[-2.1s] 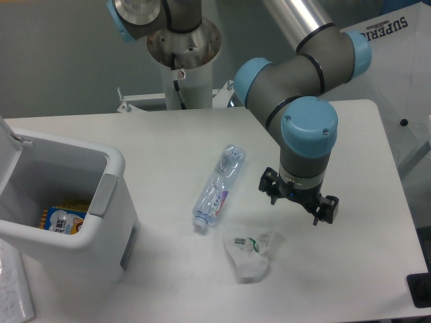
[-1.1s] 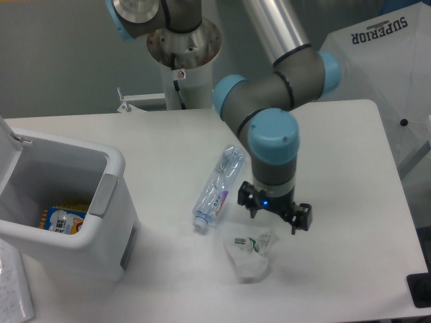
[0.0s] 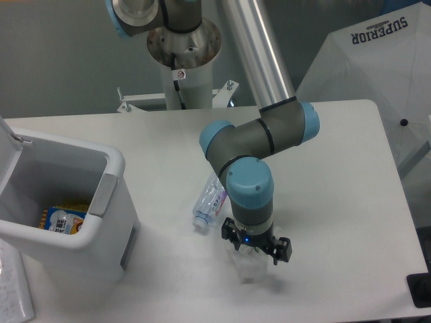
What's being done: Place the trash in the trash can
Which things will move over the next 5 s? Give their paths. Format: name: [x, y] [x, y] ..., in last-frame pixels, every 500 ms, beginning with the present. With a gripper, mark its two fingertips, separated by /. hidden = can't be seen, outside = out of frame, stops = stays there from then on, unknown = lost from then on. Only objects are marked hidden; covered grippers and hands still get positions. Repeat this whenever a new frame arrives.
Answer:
crumpled white plastic wrapper: [249, 254] [243, 259] [236, 265] [227, 273] [204, 272] [172, 262] [108, 236] [45, 210] [44, 208] [61, 213] [78, 217]
gripper: [277, 261]/[241, 248] [267, 257]/[232, 245] [253, 258]/[246, 255] [246, 269]/[245, 269] [220, 267]/[219, 267] [198, 260]/[197, 260] [127, 226]/[124, 225] [51, 205]/[45, 202] [65, 203]/[20, 179] [108, 208]/[52, 186] [213, 249]/[157, 234]

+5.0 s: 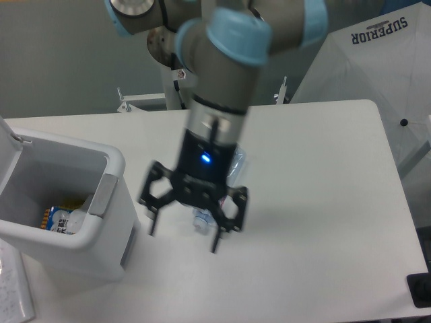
clear plastic bottle: [220, 187] [220, 187] [220, 187] [220, 187] [220, 187] [220, 187] [220, 187] [219, 187] [220, 189] [226, 202] [225, 228]
gripper: [213, 249]/[157, 234] [246, 271]/[197, 261] [243, 255]/[201, 243] [221, 235]/[184, 222] [221, 234]/[187, 220] [216, 233]/[187, 220] [212, 229]/[185, 217] [209, 224]/[193, 217] [201, 222]/[201, 222] [212, 234]/[212, 234] [223, 257]/[223, 257]

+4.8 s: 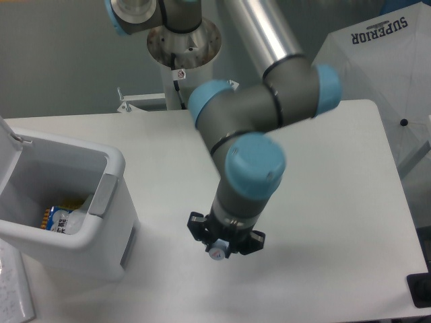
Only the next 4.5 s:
clear plastic bottle: [228, 219] [220, 247] [153, 212] [85, 178] [42, 162] [33, 172] [38, 200] [40, 215] stops
gripper: [218, 251]/[218, 251] [220, 263]/[220, 263] [172, 230]/[172, 230] [65, 144]/[65, 144] outside outside [38, 161]/outside [206, 182]/[150, 152] [285, 230]/[231, 216] [326, 238]/[278, 232]

